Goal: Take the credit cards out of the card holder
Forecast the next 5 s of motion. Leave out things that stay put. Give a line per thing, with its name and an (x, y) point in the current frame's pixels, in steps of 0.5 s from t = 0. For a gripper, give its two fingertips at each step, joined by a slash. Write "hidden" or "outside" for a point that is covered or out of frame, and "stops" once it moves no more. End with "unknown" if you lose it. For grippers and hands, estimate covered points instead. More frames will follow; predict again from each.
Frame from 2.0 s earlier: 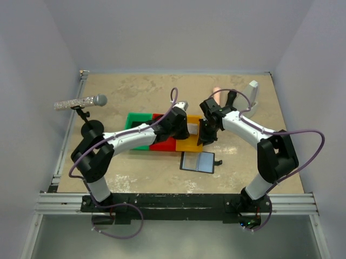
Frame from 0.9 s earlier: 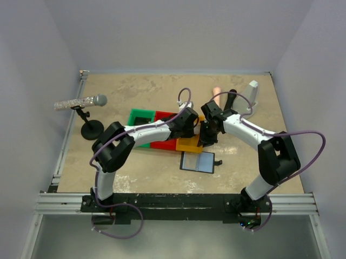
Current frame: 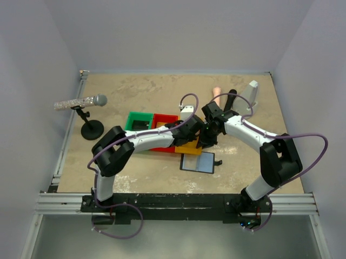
green, red and yellow bin set: (163, 133) (163, 128) (162, 122) (161, 119) stops
black card holder with blue sleeves: (197, 162) (197, 162) (197, 162) (197, 162) (197, 162) (197, 162) (197, 162) (197, 162) (197, 162) (194, 161) (190, 160)
gold credit card: (190, 160) (190, 160) (190, 160) (190, 160) (190, 160) (190, 160) (190, 160) (190, 160) (190, 160) (187, 159) (183, 158)
robot's left gripper: (190, 134)/(190, 134) (188, 130)/(188, 130) (169, 137)/(169, 137) (159, 144)/(159, 144) (157, 145)/(157, 145) (157, 148)/(157, 148) (167, 159)/(168, 159) (171, 160)/(172, 160) (181, 160)/(183, 160) (184, 159)/(188, 160) (171, 158)/(177, 158)
robot's right gripper: (198, 148)/(200, 148) (198, 147)/(200, 147) (197, 136)/(199, 136) (195, 132)/(197, 133) (193, 131)/(200, 133) (208, 142)/(217, 144) (214, 158)/(222, 161) (215, 162)/(224, 164) (218, 165)/(218, 165) (214, 165)/(214, 165) (204, 163)/(204, 163)

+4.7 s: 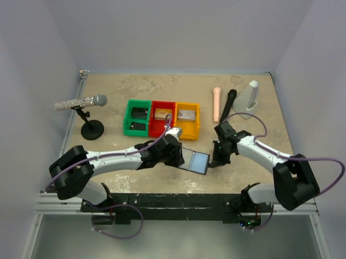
robot's left gripper: (179, 160)/(183, 161) (171, 157)/(178, 158) (173, 160)/(179, 161) (172, 160)/(178, 161) (174, 161)/(181, 162) (179, 163)/(185, 164) (191, 163)/(196, 165) (192, 161)/(197, 164) (169, 151)/(173, 151) (164, 156)/(167, 156) (163, 158)/(166, 158)
robot's right gripper: (212, 166)/(212, 166) (204, 163)/(204, 163) (205, 164)/(205, 164) (205, 164)/(205, 164) (204, 164)/(204, 164) (204, 164)/(204, 164) (204, 164)/(204, 164) (204, 164)/(210, 165) (198, 156)/(199, 156) (187, 155)/(189, 155) (185, 156)/(187, 156)

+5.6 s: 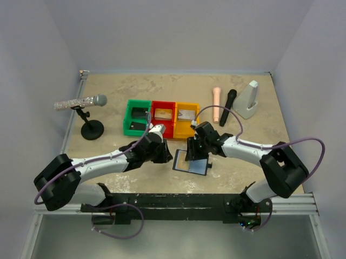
robot's left gripper: (168, 157)/(172, 157) (176, 157)/(178, 157) (178, 158)/(178, 158) (178, 159)/(178, 159) (177, 158)/(177, 158) (177, 158)/(177, 158) (176, 157)/(176, 157) (173, 157)/(173, 157) (171, 157)/(171, 157) (170, 157)/(170, 157) (174, 155)/(174, 155)
robot's right gripper: (186, 159)/(192, 159) (186, 160)/(193, 159) (184, 159)/(190, 160) (185, 160)/(189, 161) (186, 162)/(188, 162) (187, 162)/(187, 162) (187, 161)/(187, 161) (189, 162)/(189, 162) (192, 164)/(192, 164) (194, 167)/(194, 167) (187, 165)/(187, 165)

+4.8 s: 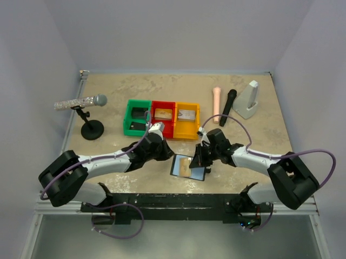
gold credit card: (185, 167) (182, 168) (181, 169) (183, 169) (186, 168) (194, 167) (198, 165) (191, 162) (188, 165) (186, 166) (185, 167)
robot's left gripper: (173, 153)/(173, 153) (175, 159)/(175, 159) (174, 159)/(174, 159) (173, 158)/(173, 158) (171, 158)/(171, 158) (171, 158)/(171, 158) (172, 151)/(172, 151) (166, 138)/(173, 143) (173, 158)/(174, 166) (178, 161)/(178, 167) (180, 163)/(179, 166)
robot's right gripper: (190, 167)/(190, 167) (185, 166)/(185, 166) (186, 168)/(186, 168) (187, 167)/(187, 167) (191, 166)/(191, 166) (198, 167)/(198, 167) (202, 164)/(202, 164) (197, 159)/(197, 159) (194, 165)/(194, 165) stops

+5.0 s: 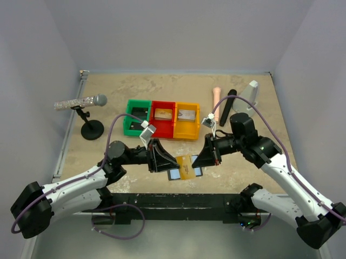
gold credit card: (185, 167) (183, 161) (165, 121) (162, 112) (163, 112) (164, 112) (165, 111) (165, 110) (165, 112) stops
robot's left gripper: (180, 163)/(180, 165) (177, 159)/(177, 159) (158, 119)/(158, 119) (157, 112)/(157, 112) (162, 112)/(162, 112) (163, 109)/(163, 109) (163, 109)/(163, 109) (162, 110)/(164, 108) (161, 112)/(165, 108) (160, 114)/(165, 110) (162, 117)/(164, 115)
robot's right gripper: (192, 165)/(192, 165) (194, 165)/(197, 161) (204, 161)/(211, 156) (206, 162)/(214, 158) (206, 161)/(214, 157) (206, 161)/(214, 157) (205, 161)/(213, 157) stops

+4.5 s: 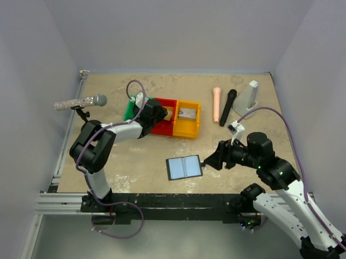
robot's left gripper: (160, 114)/(165, 109) (162, 117)/(164, 116) (159, 121)/(159, 121) (162, 119)/(162, 119) (163, 117)/(163, 117) (163, 113)/(163, 113) (163, 121)/(163, 121) (165, 119)/(165, 119) (162, 118)/(162, 118) (163, 115)/(163, 115) (163, 115)/(167, 114)

